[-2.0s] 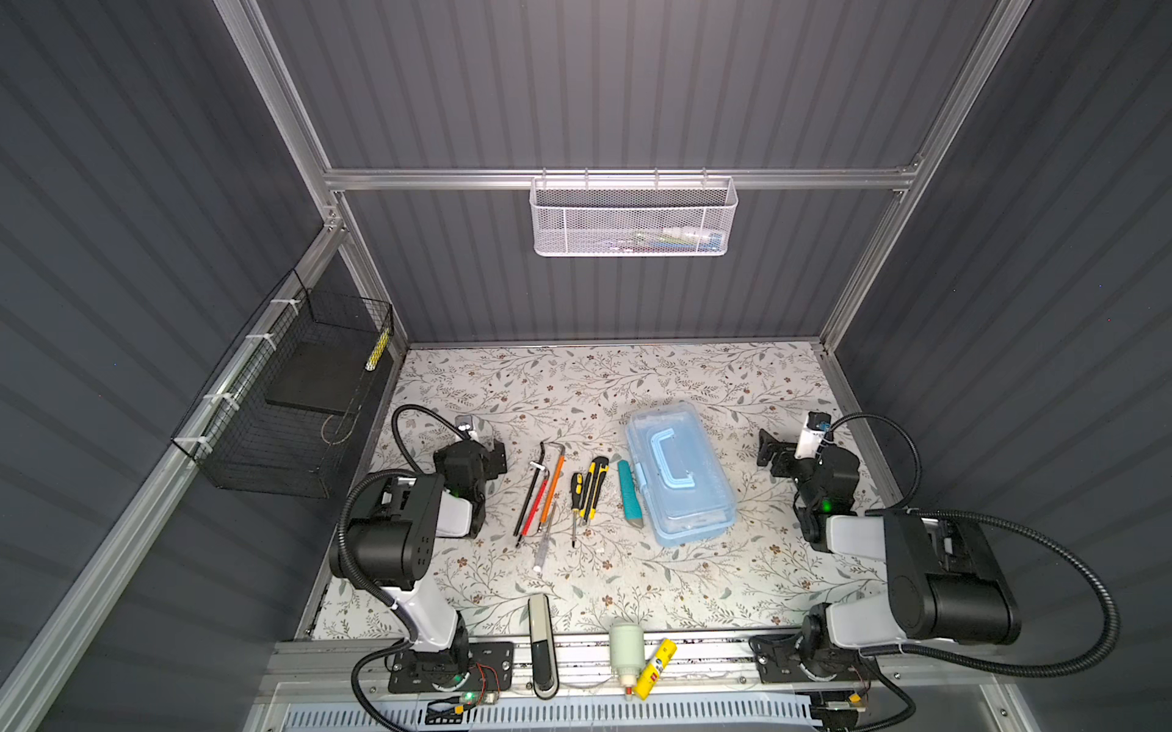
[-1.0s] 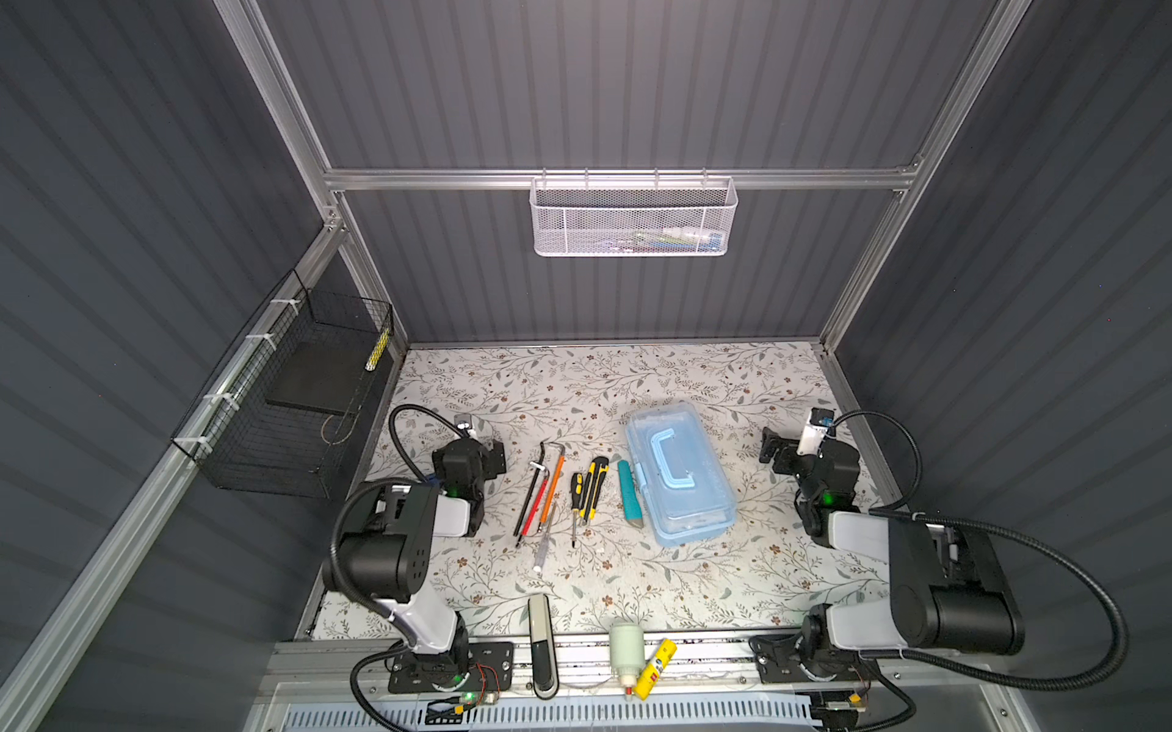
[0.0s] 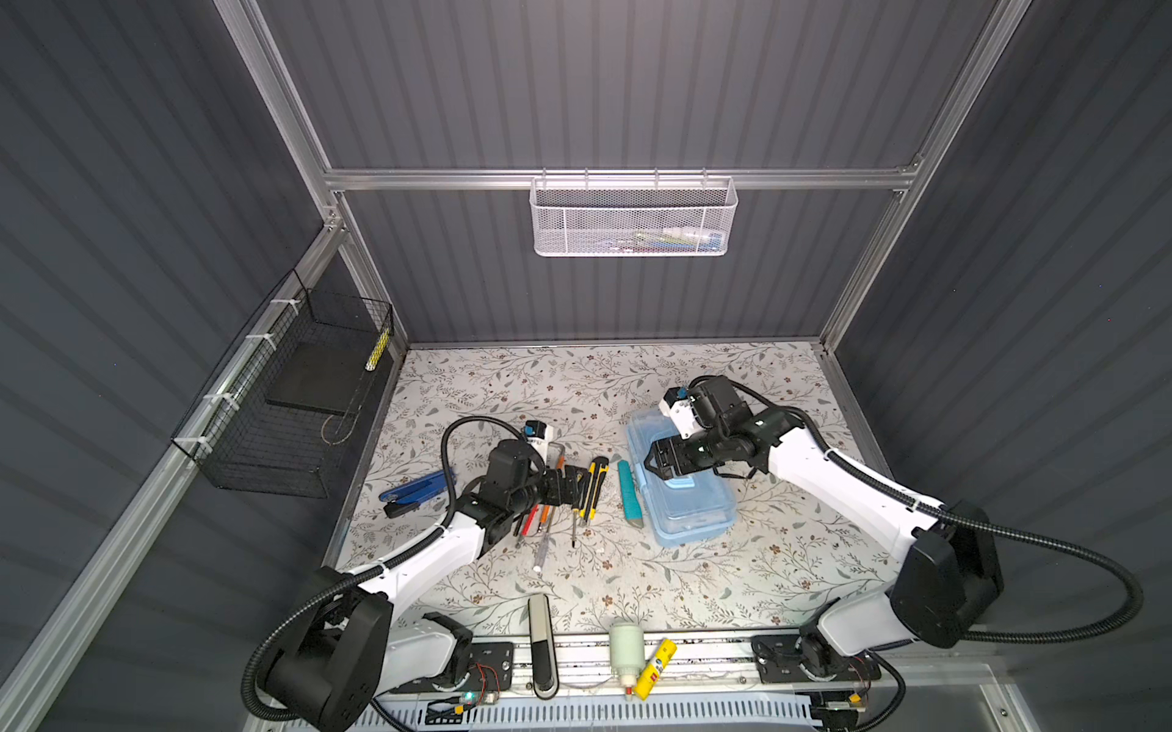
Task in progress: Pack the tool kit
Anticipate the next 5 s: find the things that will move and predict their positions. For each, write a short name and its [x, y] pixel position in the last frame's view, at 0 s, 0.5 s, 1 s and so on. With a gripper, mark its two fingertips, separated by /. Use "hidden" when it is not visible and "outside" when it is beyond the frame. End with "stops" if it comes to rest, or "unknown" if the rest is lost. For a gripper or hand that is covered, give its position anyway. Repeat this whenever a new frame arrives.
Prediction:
robot's left gripper: [552, 470]/[587, 473] [572, 484]/[610, 492] [583, 478]/[620, 485] [589, 472]/[625, 478] [580, 471]/[619, 477] [563, 466]/[604, 470] [557, 468]/[598, 471] [562, 468]/[603, 472] [566, 462]/[607, 466] [574, 439]/[616, 444] [597, 438]/[635, 441]
robot's right gripper: [646, 463]/[678, 454] [633, 465]/[663, 457] [628, 463]/[654, 458] [630, 456]/[652, 457] [656, 436]/[681, 436] [649, 453]/[679, 441] [655, 457]/[675, 447] [666, 454]/[673, 451] [698, 450]/[701, 450] [694, 444]/[696, 445] [728, 444]/[729, 446]

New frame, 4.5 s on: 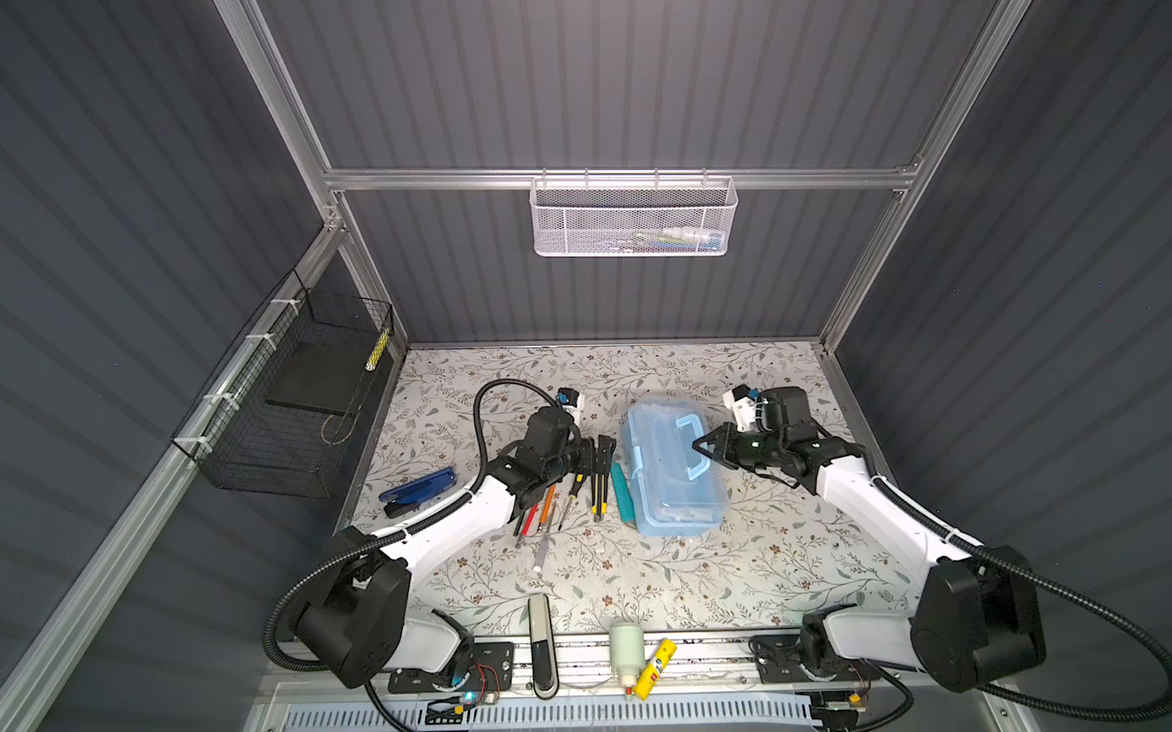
blue toolbox with clear lid: [672, 468] [686, 465] [697, 463] [700, 463] stops
robot's left gripper: [574, 438]/[616, 444] [597, 438]/[635, 441] [648, 444]/[681, 446] [659, 446]/[691, 446] [659, 442]/[694, 438] [667, 451]/[703, 446] [676, 449]/[710, 444] [690, 448]/[720, 442] [704, 444]/[732, 437] [654, 424]/[694, 424] [605, 455]/[647, 461]
robot's right gripper: [694, 444]/[696, 445] [728, 444]/[729, 446] [734, 445]/[735, 446] [736, 448]/[738, 449] [735, 449]/[737, 450] [734, 449]/[736, 450] [735, 449]/[737, 450] [736, 454]/[739, 454] [737, 454]/[740, 455] [737, 443]/[740, 443] [733, 435]/[735, 435]

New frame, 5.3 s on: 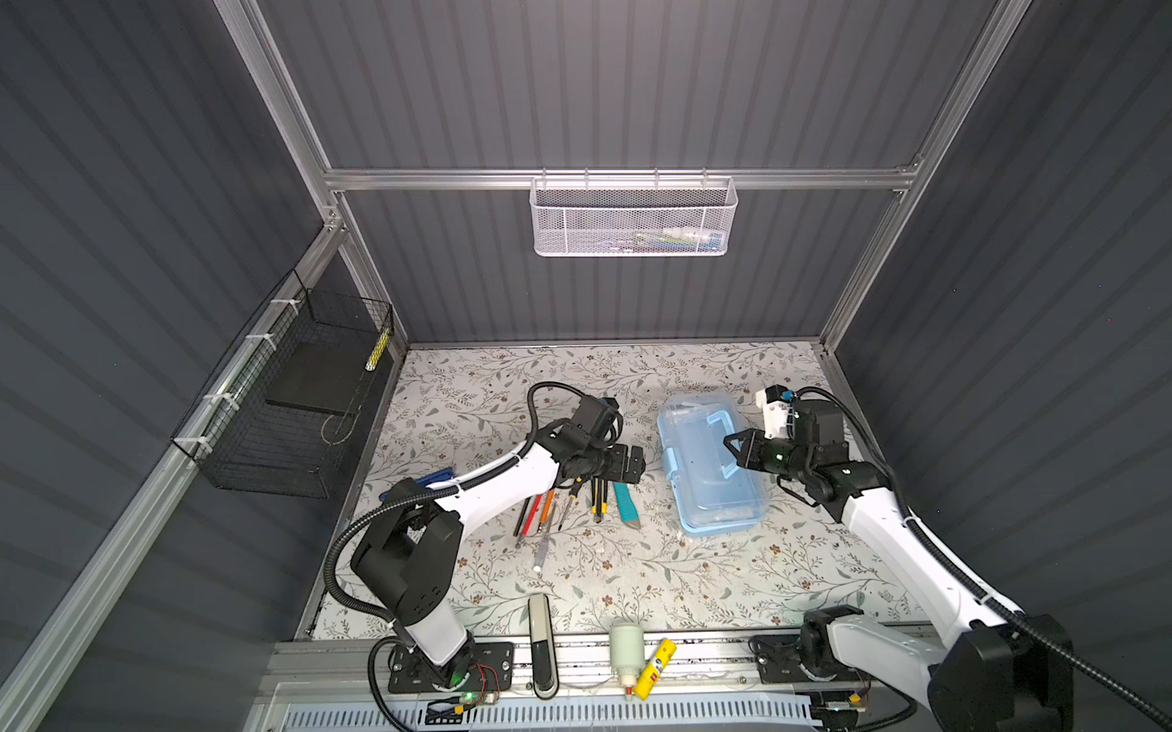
blue toolbox with clear lid: [710, 465] [703, 467] [705, 465] [713, 461] [718, 459] [718, 459] [721, 458] [732, 457] [741, 458] stops
robot's left gripper: [603, 462]/[645, 467] [625, 462]/[663, 463] [616, 469]/[656, 468] [619, 460]/[659, 461] [632, 461]/[671, 464] [637, 466]/[676, 470] [630, 463]/[670, 468] [627, 463]/[668, 468] [628, 466]/[669, 471] [638, 466]/[672, 470] [657, 481]/[684, 485]
robot's right gripper: [725, 439]/[727, 439] [719, 439]/[722, 440] [720, 438]/[722, 439] [745, 435]/[747, 436] [755, 436]/[756, 438] [754, 435]/[755, 436] [769, 431]/[771, 432] [797, 443]/[799, 445] [827, 449]/[837, 457] [847, 454]/[856, 462] [829, 421]/[839, 428]

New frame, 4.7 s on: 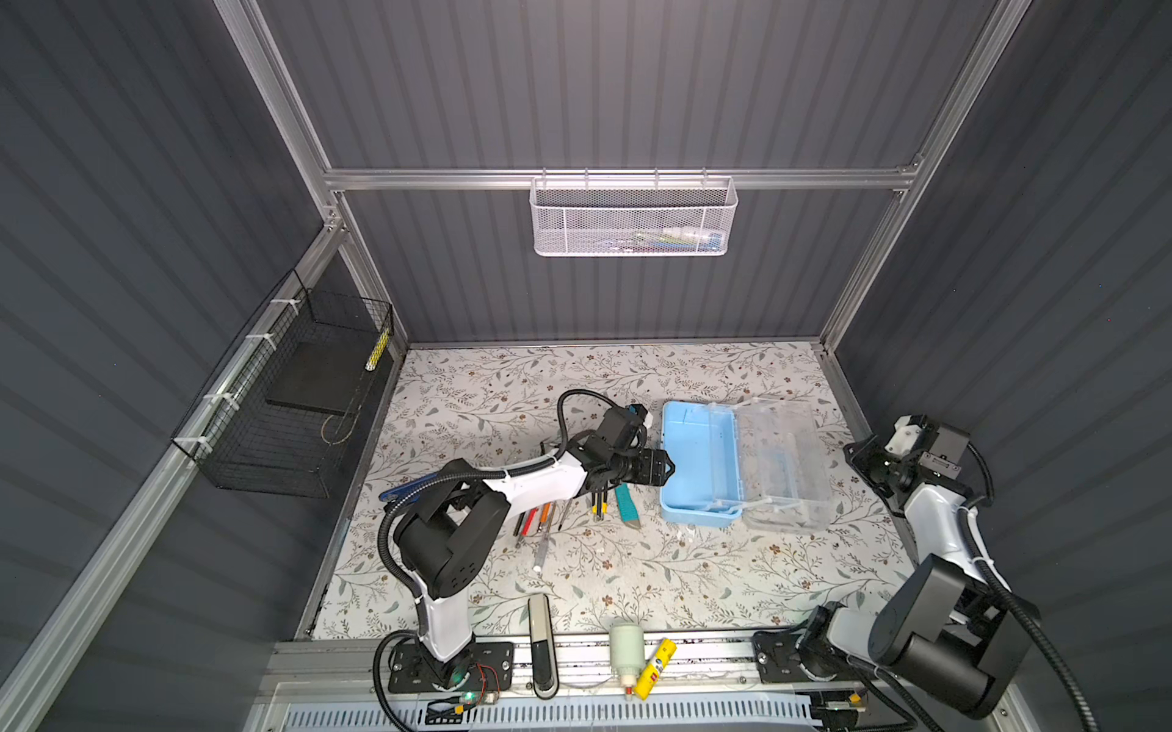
teal utility knife: [624, 494] [624, 494] [624, 494] [624, 494] [624, 494] [626, 494] [628, 494] [670, 449] [702, 427] [716, 440] [730, 453]
robot's left gripper: [645, 467]/[675, 470] [664, 493]/[692, 499] [657, 493]/[700, 507] [486, 461]/[535, 455] [475, 481]/[524, 476] [476, 480]/[524, 475] [475, 479]/[524, 473] [480, 484]/[528, 481] [484, 483]/[532, 481] [499, 480]/[544, 480] [495, 473]/[542, 474]
robot's right gripper: [847, 445]/[856, 453] [818, 420]/[830, 428] [760, 419]/[779, 422] [636, 498]/[655, 488] [607, 499]/[625, 488] [615, 500]/[632, 490] [620, 498]/[630, 492] [640, 454]/[652, 451] [709, 434]/[722, 434] [724, 459]/[738, 460] [730, 450]/[743, 451]

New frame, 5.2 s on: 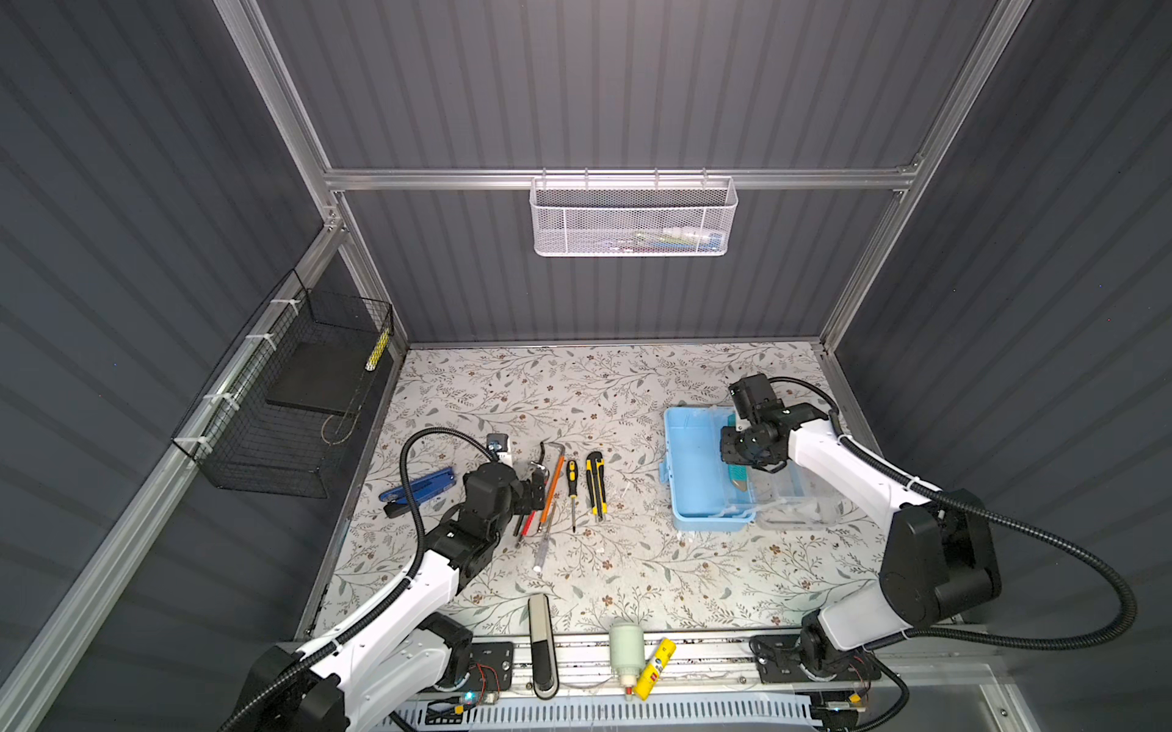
yellow and black box cutter: [597, 485] [597, 485] [597, 486] [596, 487] [598, 485] [610, 468] [636, 457] [683, 455] [730, 453] [750, 452] [751, 452]
robot's right gripper: [728, 450]/[741, 451] [721, 451]/[744, 452] [628, 459]/[654, 452] [584, 490]/[608, 481] [581, 490]/[599, 483] [591, 482]/[605, 477] [650, 431]/[666, 427] [736, 443]/[752, 440] [737, 448]/[753, 444] [735, 447]/[755, 443] [685, 431]/[710, 424]

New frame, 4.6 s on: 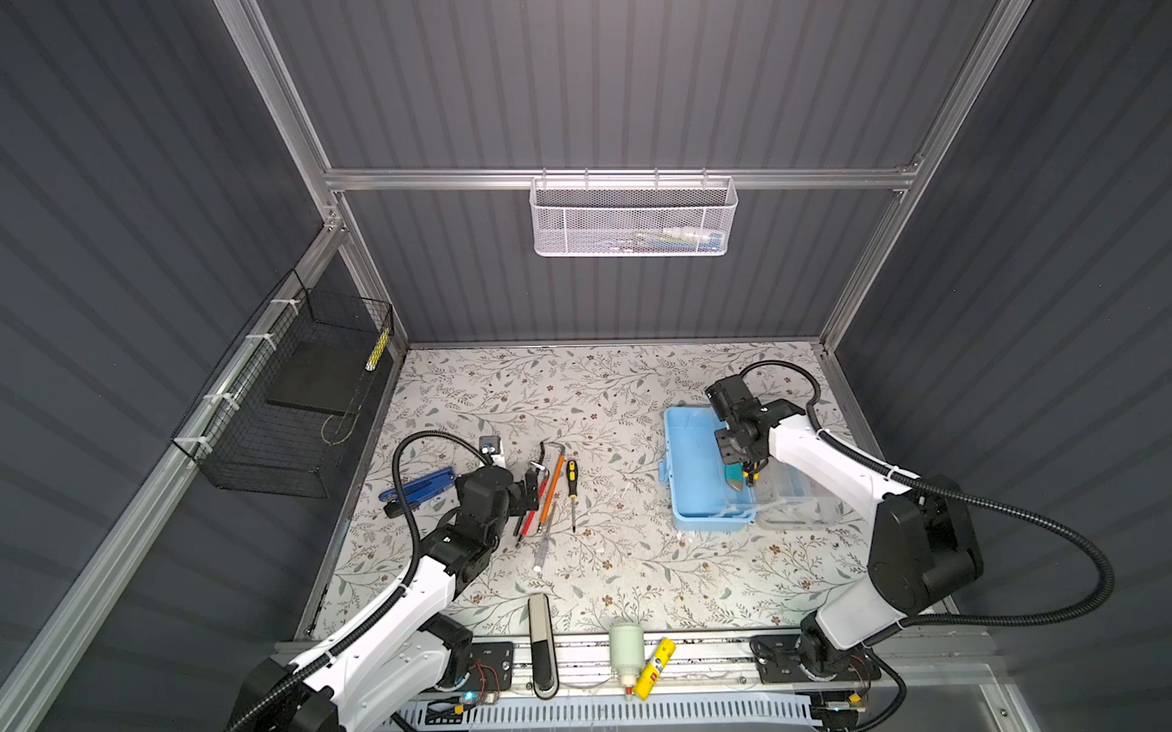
black and yellow screwdriver: [571, 490] [571, 490] [571, 490] [575, 490] [580, 490] [629, 480] [706, 462] [784, 445] [780, 450] [772, 444] [771, 441]
robot's left gripper: [482, 473]/[530, 471] [477, 473]/[526, 470] [464, 479]/[514, 472] stops
robot's right gripper: [734, 446]/[755, 441] [654, 435]/[678, 428] [571, 483]/[590, 474] [558, 482]/[576, 474] [567, 476]/[577, 472] [579, 472]/[588, 469] [677, 411]/[687, 409] [773, 420]/[784, 419] [769, 426]/[780, 425] [761, 418]/[783, 418] [672, 428]/[699, 424]

